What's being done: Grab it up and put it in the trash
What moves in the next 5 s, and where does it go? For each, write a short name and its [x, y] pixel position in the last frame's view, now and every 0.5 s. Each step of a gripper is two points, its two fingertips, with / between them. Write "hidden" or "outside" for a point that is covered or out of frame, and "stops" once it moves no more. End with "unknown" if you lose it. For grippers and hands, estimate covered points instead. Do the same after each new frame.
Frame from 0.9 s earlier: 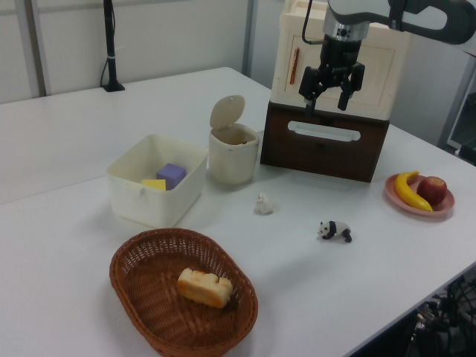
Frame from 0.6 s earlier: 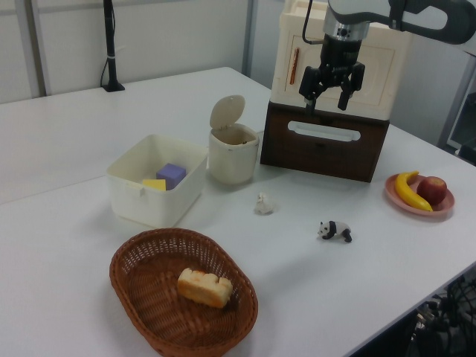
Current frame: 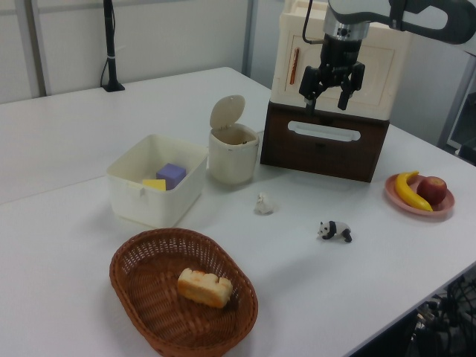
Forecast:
white crumpled paper ball: [264, 204] [264, 204] [264, 204] [264, 204] [264, 204] [265, 203] [267, 202] [265, 200] [260, 173] [255, 145] [248, 126]
gripper: [340, 109]/[310, 114] [332, 105]/[302, 110] [283, 132]/[256, 138] [273, 162]/[244, 167] [280, 183]/[251, 187] [282, 190]/[254, 194] [279, 200]/[255, 205] [266, 200]/[261, 201] [261, 171]/[257, 171] [254, 142]/[251, 142] [249, 123]/[246, 123]

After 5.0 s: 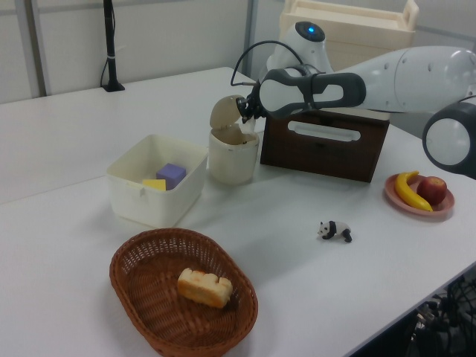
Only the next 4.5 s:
white crumpled paper ball: [248, 124] [242, 132] hidden hidden hidden hidden hidden hidden hidden hidden
gripper: [248, 122]/[245, 122] [243, 127]/[238, 127] [250, 124]/[230, 127] [253, 122]/[227, 125] [258, 121]/[230, 125] [291, 115]/[262, 122] [310, 112]/[278, 118] [319, 109]/[288, 113] [321, 110]/[290, 113] [322, 112]/[292, 115]

